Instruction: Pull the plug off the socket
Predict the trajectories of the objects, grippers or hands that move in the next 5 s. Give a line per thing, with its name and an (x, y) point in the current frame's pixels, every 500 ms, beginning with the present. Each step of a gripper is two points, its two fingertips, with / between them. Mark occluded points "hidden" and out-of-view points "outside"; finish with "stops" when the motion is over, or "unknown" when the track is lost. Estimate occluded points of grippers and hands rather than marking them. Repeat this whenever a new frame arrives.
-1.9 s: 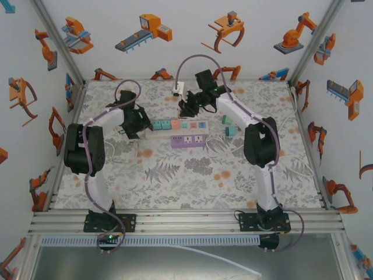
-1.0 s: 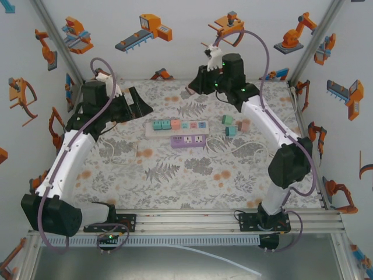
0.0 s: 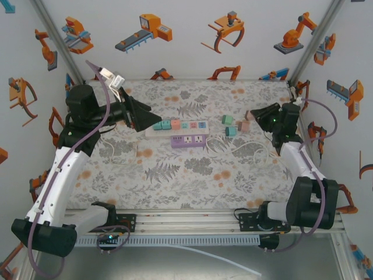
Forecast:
dusty brown cube plug: (250, 116) (246, 132) (243, 135) (243, 135) (243, 135) (243, 135) (243, 135) hidden hidden hidden hidden
robot's left gripper: (147, 98)/(156, 106) (148, 102)/(157, 110) (148, 103)/(157, 110) (145, 103)/(157, 108) (127, 107)/(145, 104) (123, 123)/(139, 114) (128, 130)/(143, 120) (134, 127)/(146, 120) (139, 128)/(147, 124) stops
robot's right gripper: (261, 106)/(263, 111) (253, 127)/(255, 131) (250, 124)/(252, 129) (252, 125)/(257, 132) (240, 94)/(250, 96) (189, 115)/(195, 103) (176, 127)/(177, 115) (171, 127)/(171, 116) (169, 125)/(169, 119) (169, 124)/(169, 119) (168, 116)/(168, 111)

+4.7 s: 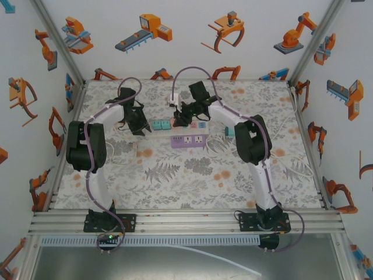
salmon pink cube plug: (175, 123) (173, 114) (173, 105) (185, 94) (205, 90) (219, 100) (234, 109) (243, 116) stops
robot's left gripper: (141, 127)/(147, 124) (139, 128)/(147, 124) (134, 124)/(146, 117) (130, 110)/(147, 102) (141, 98)/(154, 95) (150, 99)/(161, 102) (150, 99)/(161, 105) (151, 100)/(161, 106) (151, 102)/(162, 108) (146, 103)/(160, 107) (126, 104)/(145, 100)
robot's right gripper: (168, 121)/(169, 116) (167, 115)/(168, 109) (167, 101)/(169, 95) (178, 87)/(182, 83) (217, 71)/(223, 71) (250, 73)/(254, 77) (250, 95)/(253, 100) (250, 106)/(253, 110) (248, 107)/(253, 113) (254, 96)/(261, 103) (215, 86)/(225, 82)

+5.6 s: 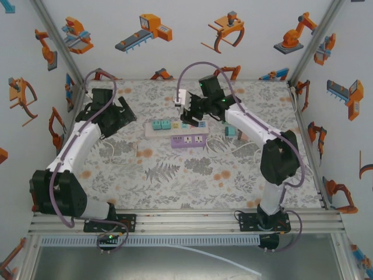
teal cube plug: (166, 124) (166, 124) (166, 125) (166, 125) (166, 125) (166, 125) (167, 124) (166, 121) (164, 108) (170, 91) (200, 86)
robot's left gripper: (111, 122)/(128, 110) (123, 124)/(137, 115) (132, 130)/(142, 123) (137, 130)/(144, 125) (138, 130)/(144, 125) (138, 130)/(144, 125) (138, 130)/(145, 125) (138, 130)/(145, 125) (136, 131)/(145, 125) (128, 119)/(143, 111) (137, 104)/(151, 102)
robot's right gripper: (177, 118)/(179, 105) (164, 124)/(164, 112) (159, 129)/(159, 120) (159, 125)/(159, 120) (159, 124)/(159, 119) (160, 123)/(161, 117) (162, 122)/(163, 117) (160, 116)/(161, 111) (159, 109)/(160, 103) (164, 84)/(168, 79) (206, 73)/(211, 73)

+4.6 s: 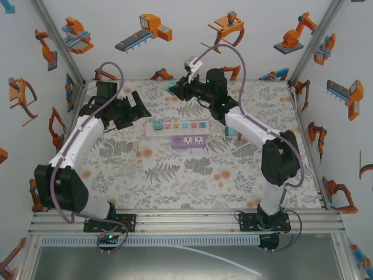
teal cube plug: (173, 88) (206, 85) (245, 100) (260, 118) (258, 120) (256, 121) (256, 121) hidden (256, 121) stops
robot's left gripper: (129, 114)/(145, 106) (138, 102)/(152, 102) (144, 103)/(155, 110) (146, 106)/(157, 112) (146, 107)/(157, 113) (145, 106)/(157, 112) (143, 106)/(156, 111) (129, 109)/(146, 106) (107, 124)/(126, 113) (114, 130)/(130, 118) (125, 130)/(137, 119)
robot's right gripper: (170, 80)/(174, 76) (216, 75)/(221, 76) (256, 91)/(258, 96) (270, 111)/(272, 117) (264, 113)/(266, 118) (265, 112)/(268, 121) (273, 100)/(280, 110) (239, 91)/(253, 91) (191, 125)/(197, 112) (167, 128)/(167, 114) (155, 123)/(155, 111)

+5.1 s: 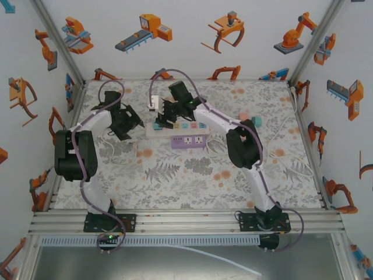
teal cube plug: (158, 125) (158, 125) (158, 125) (158, 125) (158, 125) (159, 125) (158, 115) (157, 102) (186, 88) (227, 101) (234, 122)
robot's left gripper: (127, 130)/(138, 120) (134, 131)/(142, 124) (139, 130)/(145, 124) (140, 130)/(146, 124) (141, 130)/(146, 125) (141, 130)/(147, 125) (141, 130)/(147, 125) (136, 131)/(145, 123) (136, 105)/(149, 97) (155, 105)/(163, 109) (155, 114)/(162, 127)
robot's right gripper: (153, 123)/(154, 111) (151, 124)/(152, 118) (151, 124)/(151, 118) (151, 124)/(151, 118) (152, 122)/(153, 117) (154, 122)/(155, 116) (150, 114)/(151, 108) (153, 98)/(155, 92) (185, 79)/(190, 76) (233, 91)/(237, 93) (244, 117)/(247, 121)

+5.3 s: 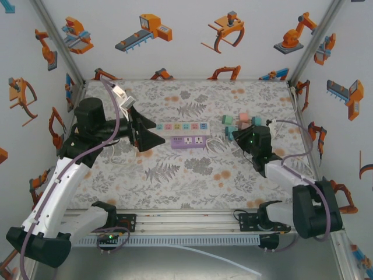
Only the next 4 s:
robot's left gripper: (154, 116)/(162, 129) (153, 116)/(162, 128) (150, 114)/(161, 125) (129, 119)/(148, 122) (95, 134)/(118, 128) (82, 148)/(104, 138) (88, 148)/(110, 141) (97, 139)/(117, 134) (101, 134)/(120, 130)
robot's right gripper: (242, 127)/(245, 132) (238, 134)/(241, 138) (237, 134)/(241, 140) (248, 119)/(256, 126) (269, 118)/(287, 126) (268, 130)/(285, 137) (258, 132)/(277, 137) stops

